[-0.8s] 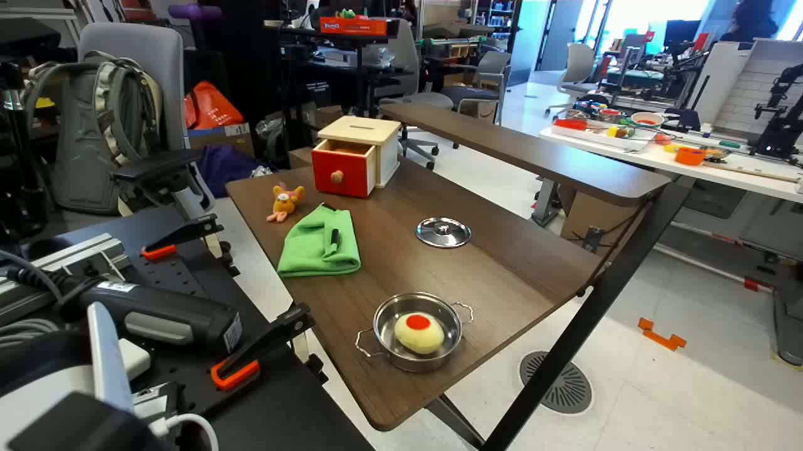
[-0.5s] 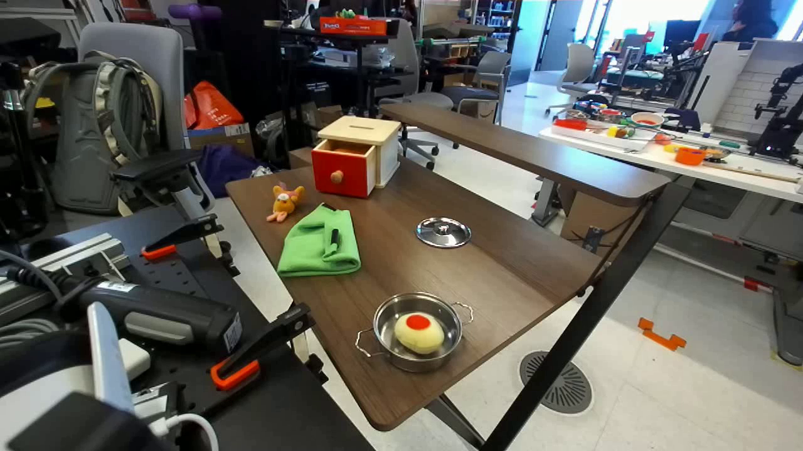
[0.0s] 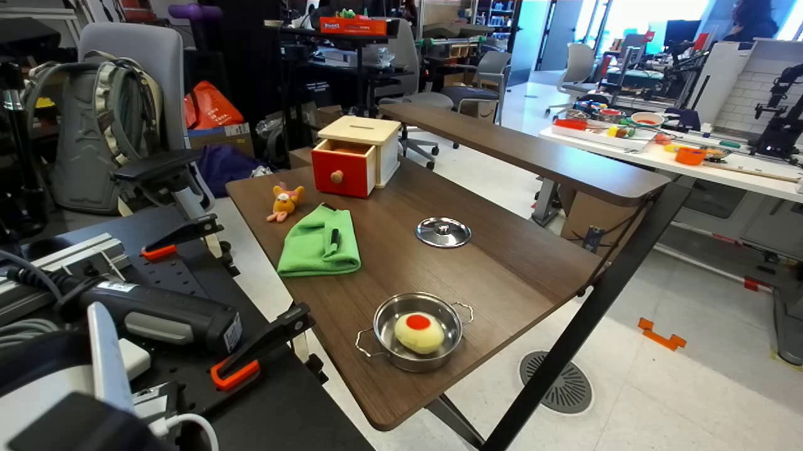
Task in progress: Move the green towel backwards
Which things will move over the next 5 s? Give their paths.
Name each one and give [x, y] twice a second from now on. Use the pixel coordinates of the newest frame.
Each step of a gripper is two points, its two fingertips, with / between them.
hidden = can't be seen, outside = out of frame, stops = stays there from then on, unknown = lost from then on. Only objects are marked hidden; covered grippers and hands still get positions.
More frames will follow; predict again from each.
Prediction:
green towel: [320, 243] [320, 243] [320, 243] [320, 243] [321, 244] [342, 240] [369, 232] [396, 225] [404, 220] [410, 217] [410, 217]
round metal lid: [443, 232] [443, 232] [443, 232] [443, 232] [443, 232] [443, 232] [448, 231] [454, 231] [461, 228] stops
gripper: outside [318, 129]/[288, 110] [328, 202]/[301, 179] [328, 241]/[302, 216] [334, 255]/[308, 232] [356, 256]/[329, 233] [387, 246]/[360, 225] [410, 240]/[384, 219] [422, 230]/[397, 210] [423, 228]/[399, 208] [416, 211]/[391, 191]

